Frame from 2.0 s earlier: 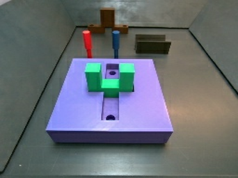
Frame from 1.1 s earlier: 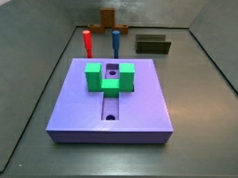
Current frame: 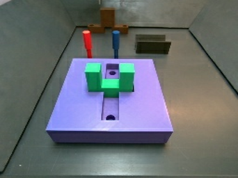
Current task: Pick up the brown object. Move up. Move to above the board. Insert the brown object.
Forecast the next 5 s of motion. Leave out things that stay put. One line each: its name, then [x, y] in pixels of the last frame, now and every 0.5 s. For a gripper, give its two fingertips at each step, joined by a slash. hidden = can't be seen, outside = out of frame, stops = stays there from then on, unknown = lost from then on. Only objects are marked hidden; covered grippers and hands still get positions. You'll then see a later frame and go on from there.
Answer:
gripper: [120, 5]/[101, 3] [119, 7]/[100, 6] [118, 9]/[98, 7] [117, 12]/[98, 10] [117, 16]/[99, 14] [117, 16]/[99, 14] [117, 18]/[98, 16] [117, 15]/[98, 14] [112, 14]/[103, 13] [111, 14]/[102, 13] [112, 12]/[104, 12]

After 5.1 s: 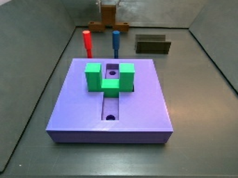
brown T-shaped block: [109, 20] hidden hidden hidden hidden hidden [115, 0] [118, 2] [120, 9] [122, 21] [123, 33]
gripper: [112, 12]/[104, 12] [112, 0]/outside outside outside outside outside outside outside outside outside [123, 4]/outside

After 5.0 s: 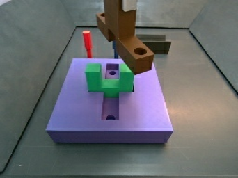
brown T-shaped block: [123, 33] [116, 42] [109, 51] [106, 56] [106, 60] [105, 64] [108, 69] [111, 76] [109, 81] [110, 83] [114, 85]
gripper: [123, 4]/outside [121, 22]/[118, 13] [114, 34]/[115, 25] [108, 36]/[110, 27] [107, 42]/[110, 33] [106, 46]/[108, 36] [108, 50]/[111, 40] [112, 59]/[114, 49] [111, 64]/[112, 54] [110, 65]/[112, 54] [118, 70]/[119, 59]

